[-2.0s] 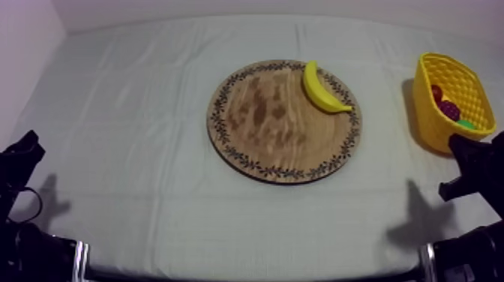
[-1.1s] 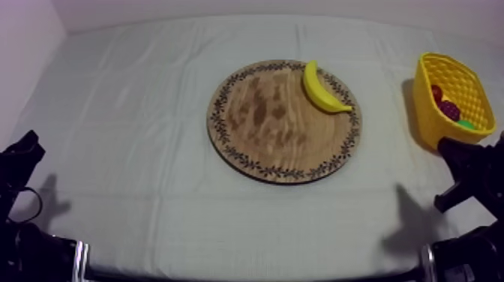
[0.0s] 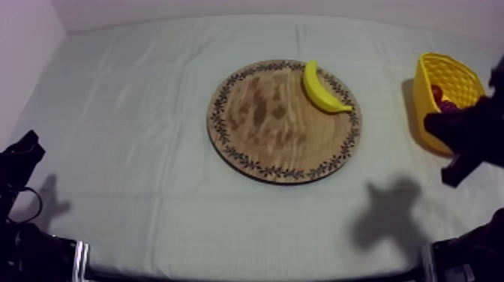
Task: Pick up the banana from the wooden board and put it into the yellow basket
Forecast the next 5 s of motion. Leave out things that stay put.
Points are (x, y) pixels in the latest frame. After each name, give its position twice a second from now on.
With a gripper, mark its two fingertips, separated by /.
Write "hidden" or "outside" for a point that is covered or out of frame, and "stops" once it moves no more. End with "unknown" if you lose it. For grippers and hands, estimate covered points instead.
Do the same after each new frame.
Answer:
yellow banana: (321, 93) (321, 93) (321, 93) (321, 93) (321, 93) (321, 93) (321, 93) (321, 93) (322, 94) (323, 95) (328, 84)
robot's right gripper: (428, 119)/(428, 118) (403, 28)/(403, 28) (360, 18)/(360, 18) (356, 21)/(363, 18) (336, 30)/(381, 13) (321, 68)/(365, 48) (301, 84)/(343, 66) (296, 89)/(337, 73) (294, 96)/(333, 81) (304, 95)/(323, 87) (310, 84)/(326, 77)

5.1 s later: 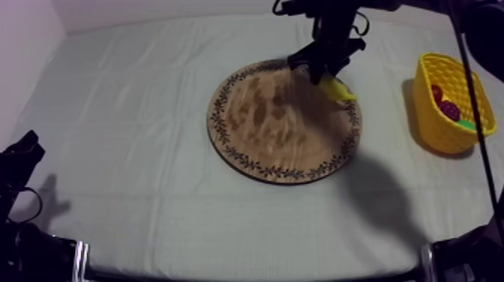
yellow banana: (329, 81) (344, 56) (372, 38) (425, 47) (489, 76) (478, 84) (464, 92) (453, 97) (449, 97) stops
robot's right gripper: (312, 80)/(328, 73) (325, 50)/(341, 42) (347, 27)/(365, 21) (412, 30)/(430, 27) (476, 60)/(493, 61) (466, 69)/(483, 70) (441, 85)/(469, 85) (439, 74)/(478, 76) (458, 64)/(486, 66) (471, 79)/(478, 78) (477, 108)/(478, 108)

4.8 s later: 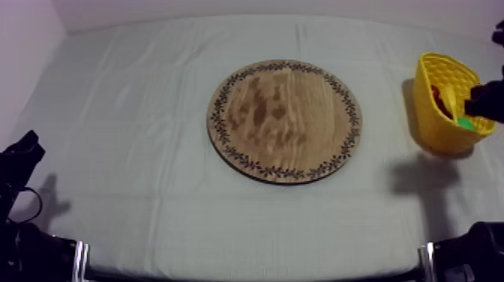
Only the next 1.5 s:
robot's right gripper: (478, 92)/(481, 91) (465, 133)/(465, 133) (460, 139)/(461, 139) (460, 138)/(461, 138)

